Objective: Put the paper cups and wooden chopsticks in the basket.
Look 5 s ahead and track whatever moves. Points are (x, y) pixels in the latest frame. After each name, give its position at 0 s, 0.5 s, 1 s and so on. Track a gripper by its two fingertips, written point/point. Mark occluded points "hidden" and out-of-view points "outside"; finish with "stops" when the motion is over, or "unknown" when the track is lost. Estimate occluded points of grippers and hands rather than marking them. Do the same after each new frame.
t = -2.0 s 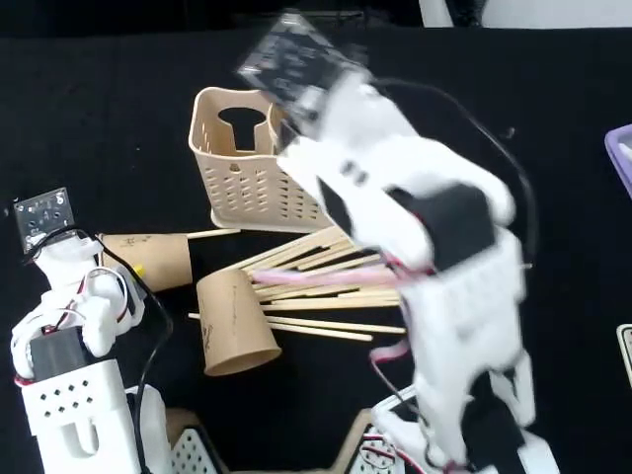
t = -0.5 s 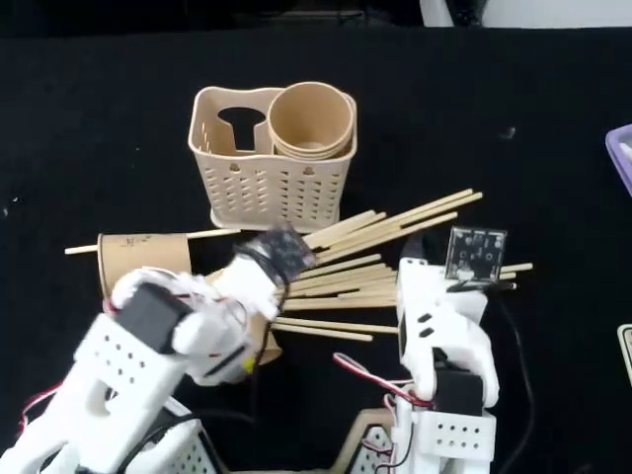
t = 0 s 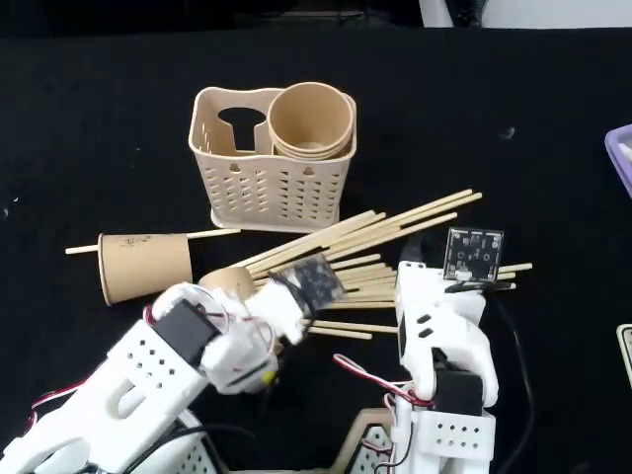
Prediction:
brown paper cup: (237, 319) (221, 314) (194, 292) (159, 212) (159, 110) (255, 56) (318, 64) (325, 63) (330, 80) (332, 82) (331, 85)
left gripper: (259, 363)/(237, 346) (233, 349)/(220, 340) (197, 324)/(190, 318) (152, 245)/(144, 241) (124, 127)/(115, 129) (221, 55)/(211, 57) (296, 54)/(287, 52) (299, 53)/(291, 51) (302, 83)/(294, 81) (306, 88)/(298, 86) (303, 91)/(295, 88)

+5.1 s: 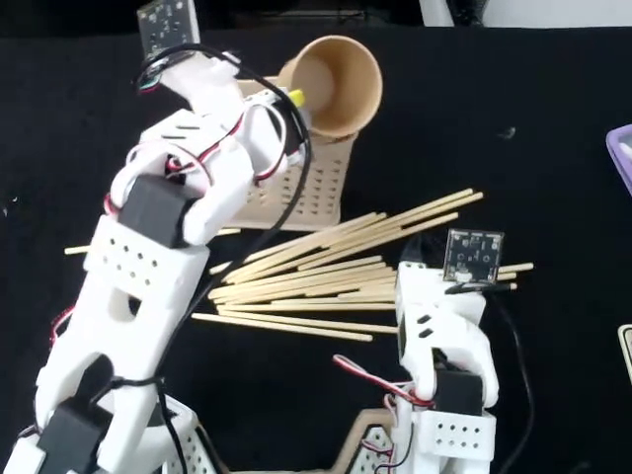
brown paper cup: (331, 86) (331, 115) (328, 118) (328, 118) (328, 118) (327, 118) (324, 115) (321, 108) (313, 104) (304, 102) (307, 106)
left gripper: (302, 92)/(294, 89) (320, 82)/(278, 81) (304, 67)/(264, 65) (283, 19)/(242, 27) (156, 155)/(123, 153) (139, 210)/(111, 198) (137, 222)/(119, 216) (136, 223)/(120, 219) (136, 223)/(120, 219) (136, 223)/(120, 219) (126, 220)/(107, 220)
right gripper: (413, 237)/(423, 237) (413, 237)/(423, 237) (413, 237)/(423, 237) (413, 237)/(423, 237) (443, 207)/(454, 207) (392, 122)/(403, 120) (335, 69)/(345, 67) (296, 49)/(306, 47) (290, 55)/(300, 52) (290, 65)/(300, 62) (311, 118)/(321, 116)

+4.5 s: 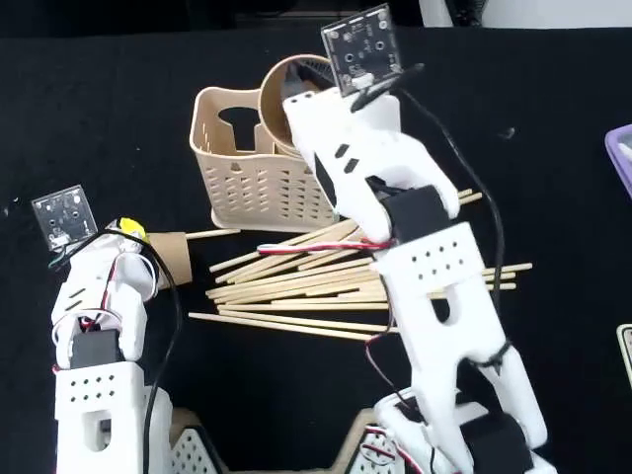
brown paper cup: (304, 102) (307, 106) (310, 111) (313, 116) stops
brown paper cup: (144, 266) (144, 266) (144, 266) (144, 266) (144, 266) (144, 266) (144, 264) (143, 266) (122, 273) (107, 274) (102, 268)
left gripper: (136, 223)/(120, 219) (126, 220)/(107, 220) (115, 216)/(93, 221) (105, 212)/(79, 221) (108, 230)/(86, 229) (112, 248)/(93, 237) (116, 255)/(101, 241) (115, 252)/(104, 244) (100, 249)/(89, 243) (96, 239)/(74, 238) (85, 249)/(62, 239)
right gripper: (290, 65)/(300, 62) (311, 118)/(321, 116) (332, 172)/(342, 169) (353, 225)/(362, 222) (352, 234)/(362, 231) (352, 242)/(361, 239) (352, 248)/(360, 245) stops

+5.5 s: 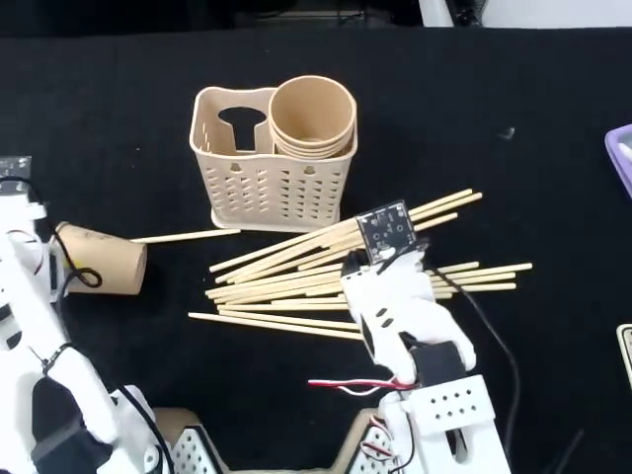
brown paper cup: (99, 262) (97, 263) (96, 264) (121, 264) (145, 259) (152, 257) (148, 257) (144, 257) (169, 141) (228, 65) (299, 89)
left gripper: (71, 265)/(51, 242) (59, 256)/(43, 237) (47, 247)/(36, 233) (103, 242)/(101, 231) (148, 235)/(150, 224) (158, 232)/(158, 222) (146, 230)/(141, 222) (134, 227)/(125, 223) (140, 121)/(123, 119) (191, 54)/(172, 52) (273, 83)/(257, 79)
right gripper: (351, 252)/(359, 249) (351, 252)/(359, 249) (351, 252)/(359, 249) (351, 252)/(359, 249) (351, 252)/(359, 249) (351, 252)/(359, 249) (351, 252)/(359, 249) (351, 252)/(359, 249) (362, 247)/(372, 245) (377, 240)/(387, 238) (386, 234)/(396, 233)

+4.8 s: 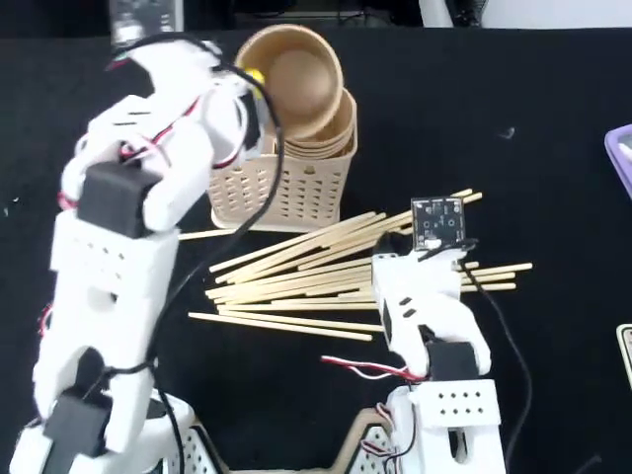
brown paper cup: (289, 82) (314, 101) (313, 107) (313, 111) (313, 112) (313, 112) (313, 112) (313, 112) (316, 112) (323, 113) (314, 117)
wooden chopstick: (153, 241) (153, 241) (153, 241) (153, 241) (153, 241) (153, 241) (149, 243) (147, 255) (151, 273) (163, 287) (163, 287)
left gripper: (259, 73)/(244, 69) (293, 97)/(276, 93) (317, 71)/(268, 75) (301, 92)/(251, 93) (183, 149)/(135, 153) (136, 203)/(96, 209) (146, 239)/(119, 238) (149, 258)/(131, 252) (161, 268)/(147, 264) (199, 273)/(185, 271) (185, 265)/(173, 267)

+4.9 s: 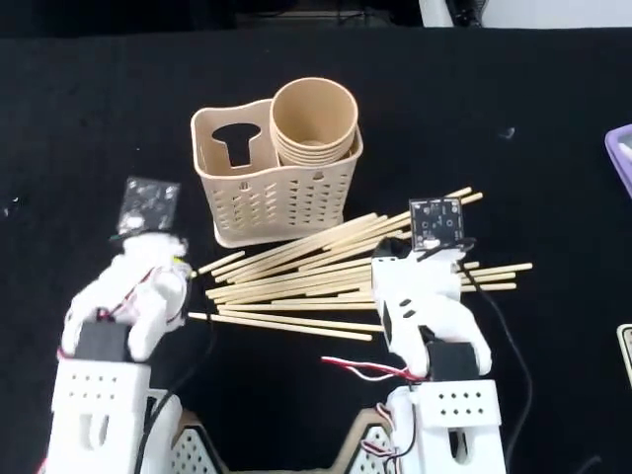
left gripper: (189, 265)/(177, 267) (170, 265)/(160, 267) (152, 265)/(143, 267) stops
right gripper: (385, 239)/(395, 238) (383, 263)/(394, 253) (381, 287)/(393, 269) (382, 299)/(390, 272) (383, 308)/(387, 274) (382, 304)/(386, 275) (376, 305)/(380, 277) (362, 314)/(366, 278) (352, 317)/(358, 281) (343, 317)/(352, 284) (335, 318)/(345, 289)

